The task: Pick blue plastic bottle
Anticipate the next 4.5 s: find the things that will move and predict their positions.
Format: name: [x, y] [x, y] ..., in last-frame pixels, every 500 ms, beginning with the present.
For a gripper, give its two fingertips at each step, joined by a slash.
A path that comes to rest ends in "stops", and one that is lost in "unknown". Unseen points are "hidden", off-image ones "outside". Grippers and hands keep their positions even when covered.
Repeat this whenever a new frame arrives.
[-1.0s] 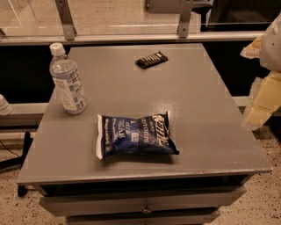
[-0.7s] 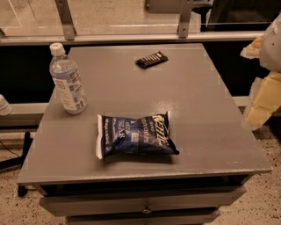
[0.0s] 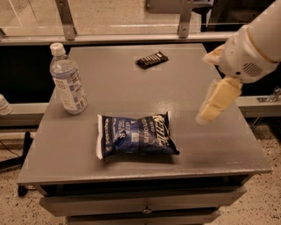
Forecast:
clear plastic bottle with blue label: [68, 82] [68, 82] [68, 82] [68, 82] [68, 82] [68, 82] [68, 82] [69, 82] [69, 82] [78, 68]
robot gripper: [201, 120]/[205, 58] [167, 112]/[172, 57] [141, 107]/[151, 52] [126, 108]/[137, 55] [105, 107]/[117, 58] [84, 105]/[100, 58] [65, 105]/[85, 59] [55, 100]/[73, 66] [54, 93]/[68, 70] [64, 81]/[78, 58]

